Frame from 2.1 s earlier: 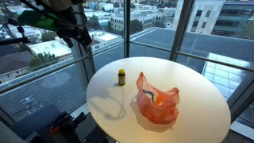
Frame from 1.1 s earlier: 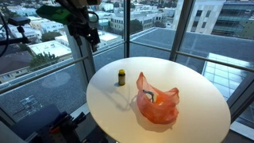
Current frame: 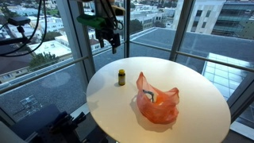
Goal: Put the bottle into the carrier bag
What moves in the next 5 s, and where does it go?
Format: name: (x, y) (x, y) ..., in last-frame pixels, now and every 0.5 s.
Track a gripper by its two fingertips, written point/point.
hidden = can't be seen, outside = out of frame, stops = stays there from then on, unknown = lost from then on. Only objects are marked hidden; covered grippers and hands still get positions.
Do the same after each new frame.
small bottle with yellow cap: (122, 77) (122, 77) (122, 77) (122, 77) (122, 77) (122, 77) (122, 77) (122, 77) (122, 77) (123, 75) (128, 68)
gripper: (114, 54)/(103, 48) (116, 57)/(105, 52) (116, 58)/(105, 52) (119, 57)/(110, 52) (125, 61)/(116, 56) (127, 68)/(119, 63) (125, 71)/(117, 67) (125, 73)/(117, 69) (126, 74)/(118, 70) (124, 74)/(120, 72) (130, 65)/(126, 63)

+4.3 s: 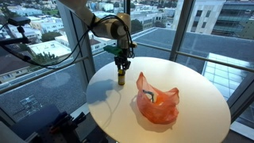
small bottle with yellow cap: (121, 77) (126, 71) (134, 62) (143, 55) (151, 57) (153, 64) (147, 72) (145, 75) (147, 77) (150, 82) (154, 87)
gripper: (124, 74)/(120, 72) (127, 70)/(123, 68) (136, 57)/(132, 55) (144, 51)/(141, 49) (153, 53)/(150, 51) (156, 62)/(153, 58) (149, 70)/(146, 66) (147, 72)/(143, 68) (149, 74)/(145, 70) (153, 79)/(150, 74) (157, 85)/(153, 80)

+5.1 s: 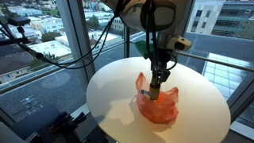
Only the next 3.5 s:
small bottle with yellow cap: (155, 89) (153, 95) (150, 100) stops
orange plastic carrier bag: (157, 103) (155, 103) (152, 102) stops
gripper: (157, 87)/(154, 81) (155, 93)/(152, 88) (153, 98)/(150, 92) (152, 98)/(148, 92) (154, 97)/(148, 86) (153, 86)/(145, 76) (148, 72)/(138, 64) (144, 60)/(133, 54)

